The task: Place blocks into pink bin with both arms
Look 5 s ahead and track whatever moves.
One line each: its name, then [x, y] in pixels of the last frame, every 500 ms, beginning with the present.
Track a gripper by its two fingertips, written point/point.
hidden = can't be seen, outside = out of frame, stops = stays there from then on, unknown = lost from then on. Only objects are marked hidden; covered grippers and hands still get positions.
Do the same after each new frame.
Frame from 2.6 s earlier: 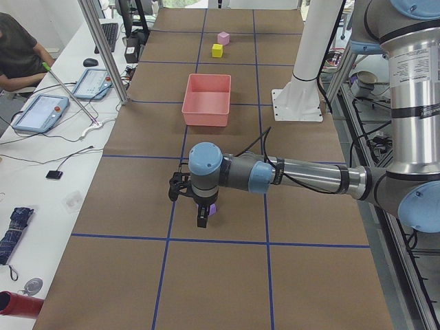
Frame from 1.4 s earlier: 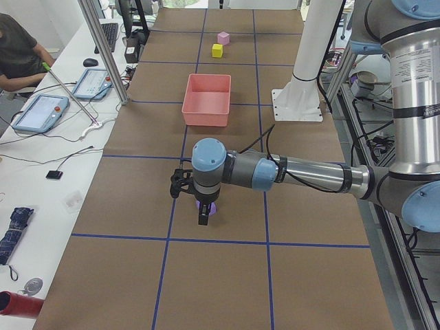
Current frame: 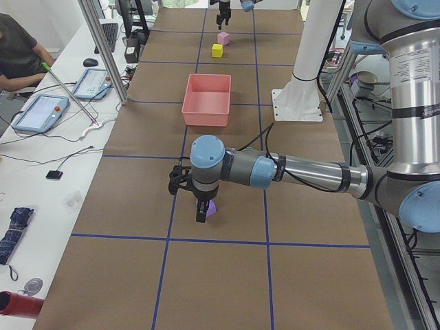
pink block: [223, 39] [223, 39] [223, 39] [221, 39] [214, 41] [207, 43] [206, 56] [211, 77] [212, 85] [214, 92] [214, 96]
robot's left gripper: [201, 218]/[206, 194] [196, 217]/[202, 194] [195, 217]/[201, 194] [195, 216]/[201, 193] [196, 216]/[201, 193] [196, 217]/[201, 194] [195, 217]/[200, 194] [191, 203]/[193, 181] [197, 179]/[192, 161] [206, 173]/[199, 157] [214, 179]/[206, 164]
robot's right gripper: [222, 32]/[228, 28] [223, 37]/[229, 32] [223, 40]/[229, 35] [223, 41]/[228, 36] [220, 37]/[224, 34] [204, 41]/[209, 38] [203, 62]/[208, 59] [209, 80]/[215, 76] [211, 85]/[218, 80] [205, 78]/[214, 72] [199, 69]/[208, 64]

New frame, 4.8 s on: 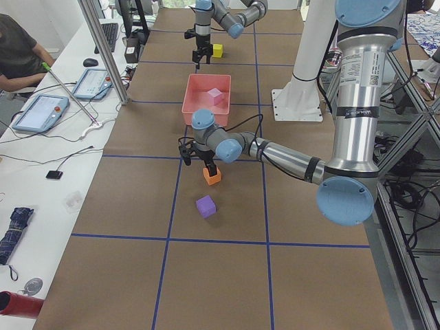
orange block: [212, 175] [212, 175] [212, 175] [212, 175] [211, 144] [211, 123] [210, 103] [211, 95] [214, 100] [214, 107] [213, 111]
robot's left gripper: [212, 176]/[204, 161] [214, 180]/[207, 165] [215, 180]/[208, 165] [215, 180]/[209, 168] [214, 151]/[210, 142] [208, 101]/[203, 93] [213, 98]/[209, 90] [216, 104]/[212, 98] [217, 106]/[213, 99] [217, 106]/[212, 97] [216, 102]/[211, 91]
robot's right gripper: [200, 71]/[209, 66] [198, 68]/[207, 63] [199, 67]/[208, 63] [198, 67]/[207, 62] [201, 57]/[209, 53] [209, 43]/[214, 37] [215, 38]/[218, 32] [218, 44]/[220, 38] [219, 48]/[221, 42] [218, 51]/[220, 45] [220, 54]/[221, 47]

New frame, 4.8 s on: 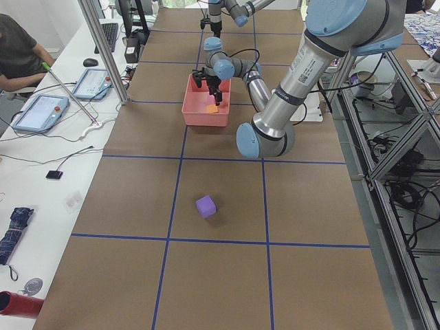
yellow block: hidden hidden hidden hidden [204, 77] [203, 86] [202, 96] [202, 105] stops
robot's left gripper: [218, 105]/[212, 94] [211, 95]/[206, 83] [203, 110]/[201, 96] [188, 156]/[192, 140] [172, 201]/[177, 181] [173, 210]/[174, 190] [178, 207]/[174, 189] [196, 211]/[189, 194] [208, 213]/[200, 196] [212, 214]/[204, 197] [207, 204]/[202, 193]
robot's right gripper: [219, 53]/[221, 46] [221, 54]/[222, 49] [214, 49]/[216, 46] [208, 60]/[212, 57] [206, 81]/[211, 77] [205, 92]/[210, 88] [204, 96]/[209, 93] [203, 96]/[211, 90] [201, 94]/[210, 88] [199, 85]/[207, 80] [198, 68]/[207, 64]

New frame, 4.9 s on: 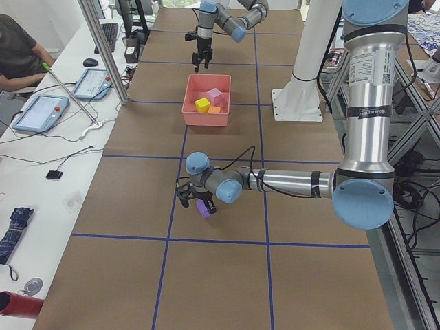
purple block: [206, 207] [209, 168] [213, 130] [217, 91] [217, 95] [218, 99] [219, 103] hidden hidden [219, 103] [219, 103]
robot's left gripper: [210, 209]/[204, 197] [198, 155]/[192, 146] [210, 99]/[204, 92] [222, 94]/[216, 87] [222, 97]/[217, 91] [224, 100]/[217, 90] [217, 98]/[211, 86] [209, 131]/[208, 115] [186, 185]/[192, 166] [181, 222]/[189, 200] [186, 233]/[193, 210]
robot's right gripper: [198, 70]/[207, 67] [199, 56]/[207, 53] [203, 51]/[209, 46] [204, 50]/[209, 45] [204, 50]/[209, 45] [204, 50]/[209, 44] [204, 41]/[210, 37] [209, 26]/[213, 21] [213, 17]/[216, 12] stops

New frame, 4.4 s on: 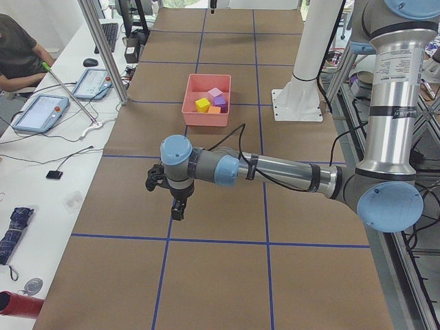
robot's left gripper: [181, 217]/[189, 196] [185, 231]/[192, 208] [186, 235]/[192, 212] [186, 232]/[190, 208] [188, 233]/[191, 208] stops

